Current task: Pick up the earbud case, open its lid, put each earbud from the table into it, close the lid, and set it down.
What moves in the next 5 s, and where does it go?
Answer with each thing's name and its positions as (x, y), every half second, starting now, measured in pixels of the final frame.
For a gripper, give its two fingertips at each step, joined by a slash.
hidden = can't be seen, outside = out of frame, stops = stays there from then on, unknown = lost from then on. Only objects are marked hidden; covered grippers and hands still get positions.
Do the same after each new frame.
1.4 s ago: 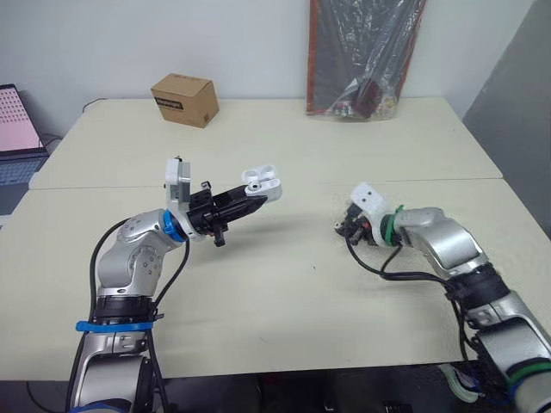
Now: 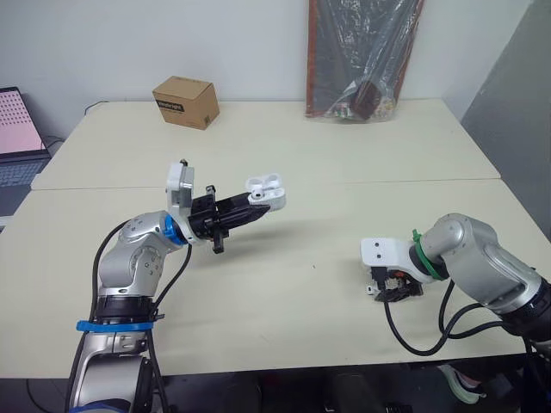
white earbud: hidden hidden hidden hidden hidden hidden (299, 208) (281, 173) (280, 178) stops
right gripper: (377, 292)/(381, 272) (369, 294)/(375, 274) (367, 299)/(373, 279) (368, 295)/(372, 280) (369, 291)/(372, 282) (343, 272)/(345, 266) (291, 212)/(297, 203) (273, 177)/(280, 169) (272, 180)/(279, 173) (278, 178)/(286, 168) (282, 173)/(292, 158)

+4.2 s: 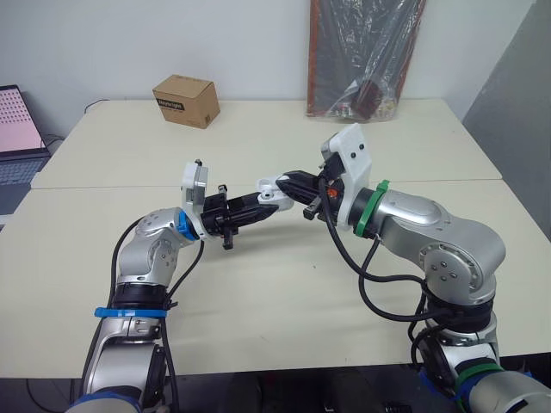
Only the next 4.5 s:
white earbud case: (275, 194) (275, 191) (274, 188) (273, 191) (273, 201) (274, 208) (274, 203) (275, 210) (270, 217) (265, 224)
left gripper: (279, 206)/(271, 193) (278, 204)/(270, 190) (277, 201)/(269, 187) (276, 203)/(268, 189) (276, 212)/(269, 197) (276, 217)/(269, 203) (277, 210)/(270, 199) (276, 217)/(270, 209) (260, 228)/(248, 217) (243, 238)/(227, 225)
right gripper: (275, 182)/(282, 175) (279, 176)/(289, 164) (283, 170)/(295, 154) (282, 170)/(293, 154) (274, 178)/(280, 169) (269, 184)/(272, 180) (285, 185)/(288, 182) (310, 210)/(313, 208) (312, 216)/(315, 213) (314, 221)/(317, 218)

